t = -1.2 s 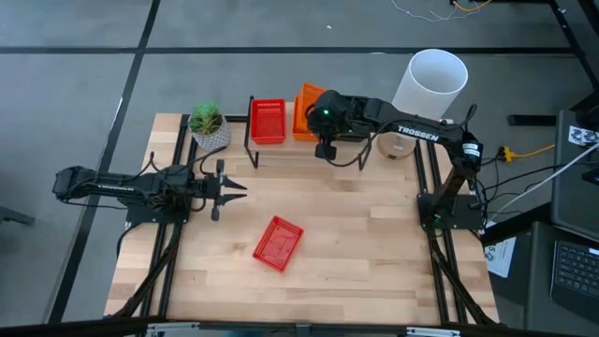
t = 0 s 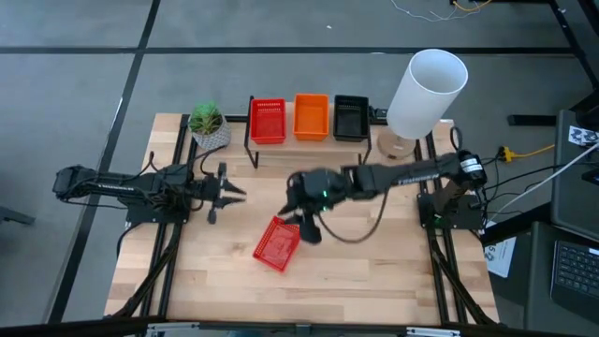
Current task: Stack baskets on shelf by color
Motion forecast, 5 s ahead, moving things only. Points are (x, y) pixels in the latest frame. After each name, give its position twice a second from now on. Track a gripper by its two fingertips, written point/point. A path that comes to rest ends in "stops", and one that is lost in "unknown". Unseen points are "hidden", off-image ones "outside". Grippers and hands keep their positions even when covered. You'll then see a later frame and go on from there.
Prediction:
red plastic basket: (278, 243) (278, 243) (278, 243) (278, 243) (282, 227) (286, 211) (281, 175) (273, 134) (269, 112) (269, 118) (269, 119)
robot's left gripper: (247, 194)/(246, 199) (243, 230)/(240, 235) (251, 257)/(248, 262) (274, 257)/(269, 267) (272, 258)/(268, 267) (284, 247)/(284, 247) (270, 158)/(270, 158) (268, 127)/(268, 127) (270, 133)/(270, 133) (269, 128)/(269, 133) (254, 120)/(255, 126)
robot's right gripper: (279, 220)/(279, 212) (332, 231)/(336, 223) (358, 222)/(363, 216) (370, 201)/(374, 194) (374, 211)/(378, 202) (374, 211)/(377, 203) (374, 185)/(377, 177) (359, 193)/(363, 186) stops

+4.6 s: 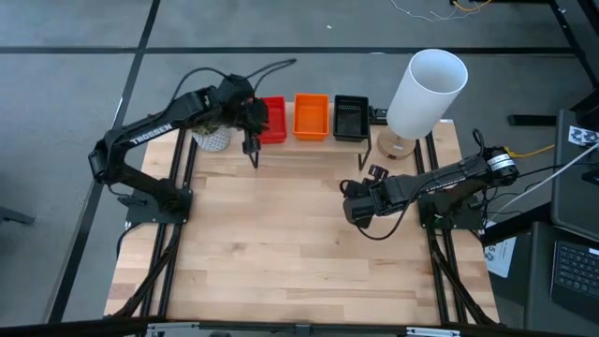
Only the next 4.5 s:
robot's left gripper: (269, 124)/(269, 129) (244, 127)/(245, 132) (229, 162)/(230, 167) (237, 174)/(237, 180) (240, 183)/(239, 189) stops
robot's right gripper: (357, 195)/(360, 188) (358, 200)/(360, 193) (356, 208)/(358, 201) (347, 207)/(349, 200) (325, 202)/(326, 195) (339, 193)/(338, 186) (361, 198)/(361, 190) (373, 193)/(372, 185) (376, 205)/(375, 197) (376, 205)/(375, 197)

